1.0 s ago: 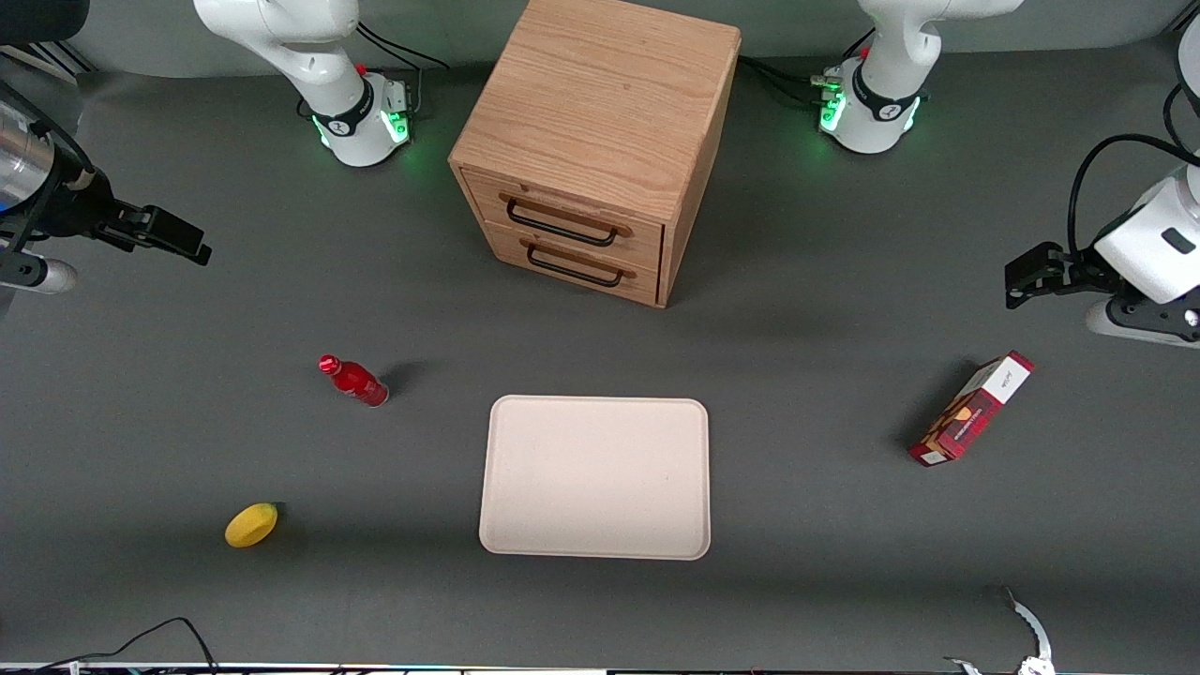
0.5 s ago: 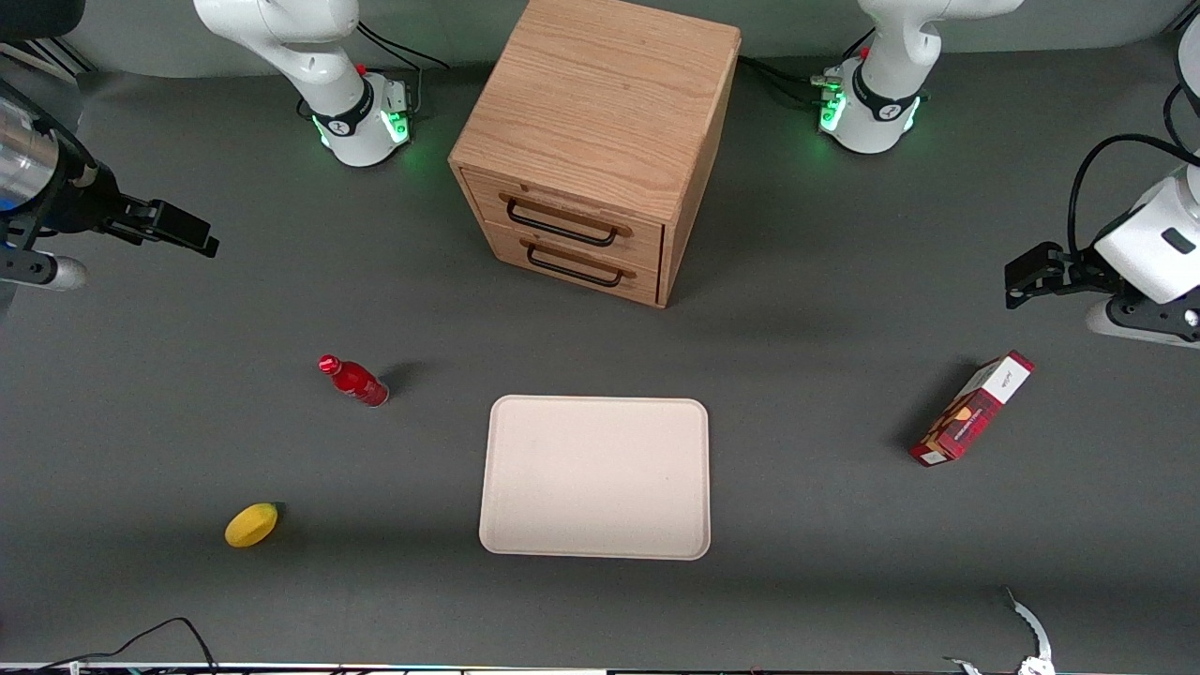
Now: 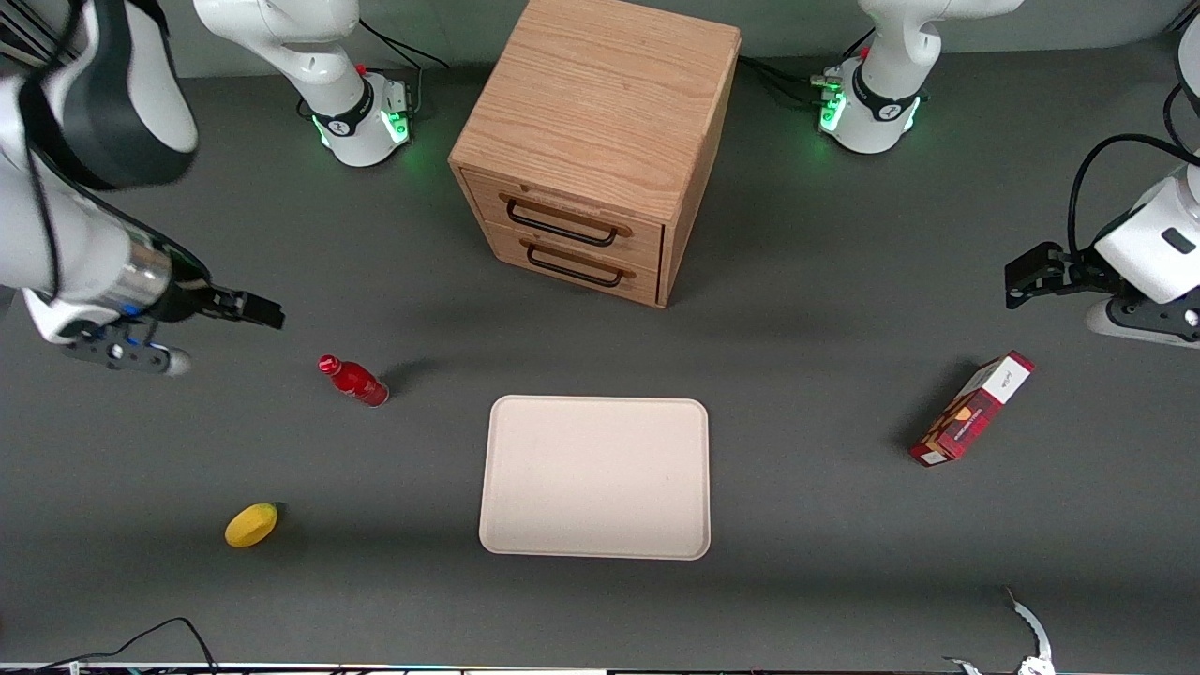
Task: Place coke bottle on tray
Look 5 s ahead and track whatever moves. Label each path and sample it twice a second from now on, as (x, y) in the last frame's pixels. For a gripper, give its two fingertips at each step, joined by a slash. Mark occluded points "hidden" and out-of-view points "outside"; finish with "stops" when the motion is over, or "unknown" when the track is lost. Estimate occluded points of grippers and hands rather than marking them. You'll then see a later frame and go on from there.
red coke bottle: (356, 383) (356, 383) (356, 383) (359, 389) (363, 396) (367, 403) (456, 476) (493, 505) stops
gripper: (224, 315)/(283, 325) (296, 365)/(345, 374) (316, 368)/(348, 374) (323, 366)/(340, 369) (221, 320)/(243, 321) (294, 368)/(316, 373) (436, 469)/(452, 481) (469, 490)/(484, 502) (452, 469)/(494, 503) (293, 355)/(362, 377) (103, 256)/(178, 265)

